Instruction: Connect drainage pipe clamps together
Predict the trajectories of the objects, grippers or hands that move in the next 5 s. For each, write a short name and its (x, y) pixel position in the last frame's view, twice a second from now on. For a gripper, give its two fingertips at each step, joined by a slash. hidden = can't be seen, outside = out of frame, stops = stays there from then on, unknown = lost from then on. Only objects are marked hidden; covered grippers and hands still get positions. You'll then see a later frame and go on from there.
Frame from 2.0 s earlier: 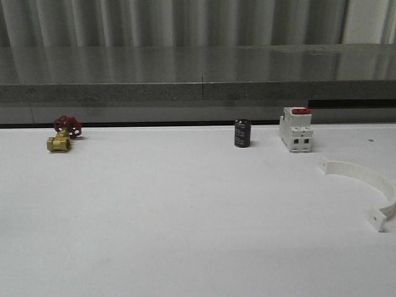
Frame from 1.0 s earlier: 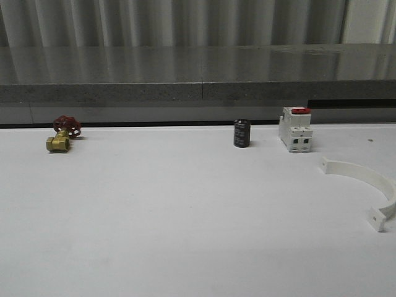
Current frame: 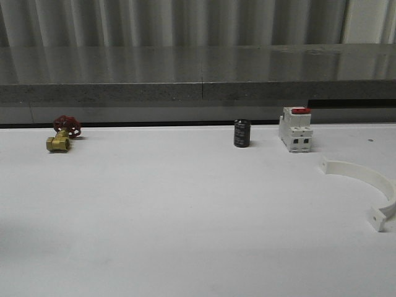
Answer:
white half-ring pipe clamp: hidden hidden hidden hidden hidden hidden (100, 138) (122, 165) (143, 193) stops
robot's left gripper: outside outside outside outside outside outside (96, 171)/(107, 171) (117, 193)/(127, 193) (116, 182)/(141, 180) (98, 163)/(141, 164) (17, 51)/(67, 53)

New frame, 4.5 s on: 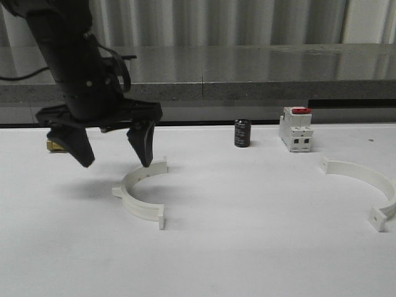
robot's left gripper: (98, 163)/(141, 164) (17, 51)/(67, 53) outside outside outside stops
robot's right gripper: outside outside outside outside outside outside outside outside (386, 149)/outside (368, 180)/outside (372, 189)/outside

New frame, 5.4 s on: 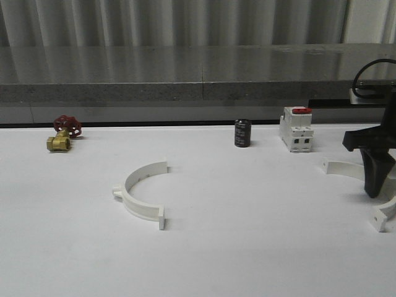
white half-ring pipe clamp: (365, 192) (358, 188) (338, 184) (272, 180) (206, 176) (203, 184) (200, 189) (195, 187) (193, 189) (190, 190) (188, 192)
robot's right gripper: (378, 196)/outside (395, 201)/outside (345, 180)/(361, 182) (248, 165)/(262, 167) (219, 177)/(233, 178) (216, 192)/(230, 193) (213, 191)/(227, 192) (208, 189)/(222, 191) (202, 190)/(217, 192) (194, 189)/(223, 193) (189, 154)/(218, 158)

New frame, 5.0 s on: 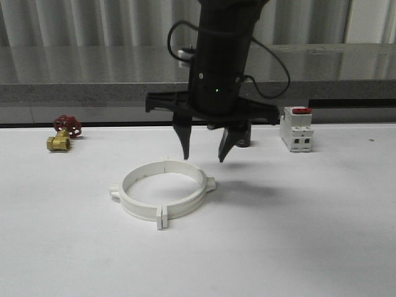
robot's right gripper: (189, 154)/(218, 158) (302, 41)/(333, 42) outside outside outside outside outside outside outside outside outside

